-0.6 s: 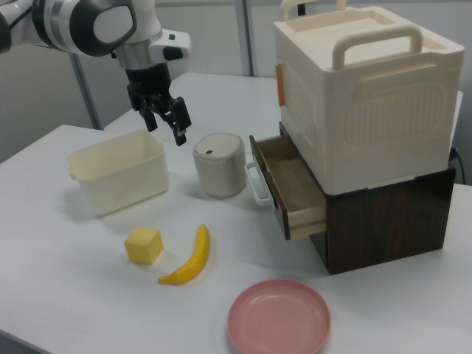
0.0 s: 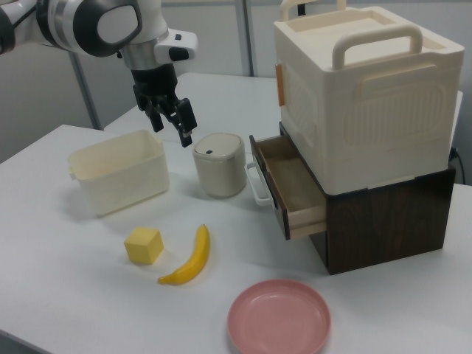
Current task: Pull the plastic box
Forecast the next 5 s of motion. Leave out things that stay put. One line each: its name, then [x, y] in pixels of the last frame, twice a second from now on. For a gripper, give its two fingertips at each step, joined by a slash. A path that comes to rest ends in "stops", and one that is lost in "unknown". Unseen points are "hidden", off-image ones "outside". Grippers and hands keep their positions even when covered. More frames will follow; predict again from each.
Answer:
gripper: [188, 145]/[162, 131] [187, 145]/[161, 131] [185, 144]/[158, 130] [184, 140]/[151, 131] [174, 133]/[133, 139] [142, 126]/[103, 135] [125, 125]/[90, 134] [127, 144]/[95, 157] [128, 151]/[99, 165] [130, 158]/[102, 172] [135, 160]/[107, 174]

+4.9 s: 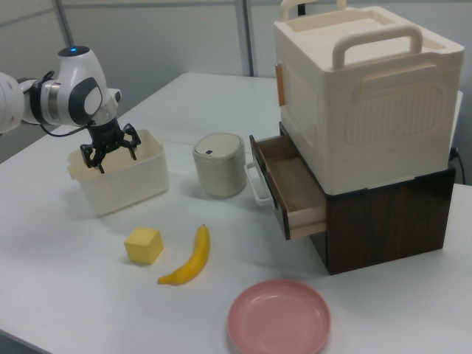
cream plastic box: [120, 172] [121, 174] [122, 177] [127, 181] [130, 184] stops
gripper: [134, 159]/[106, 174] [139, 161]/[110, 175] [138, 167]/[108, 180] [147, 174]/[116, 187] [152, 174]/[120, 186] [154, 173]/[121, 186] [165, 154]/[130, 166] [178, 143]/[141, 144] [190, 148]/[159, 141] [190, 141]/[159, 134] [172, 134]/[140, 129]

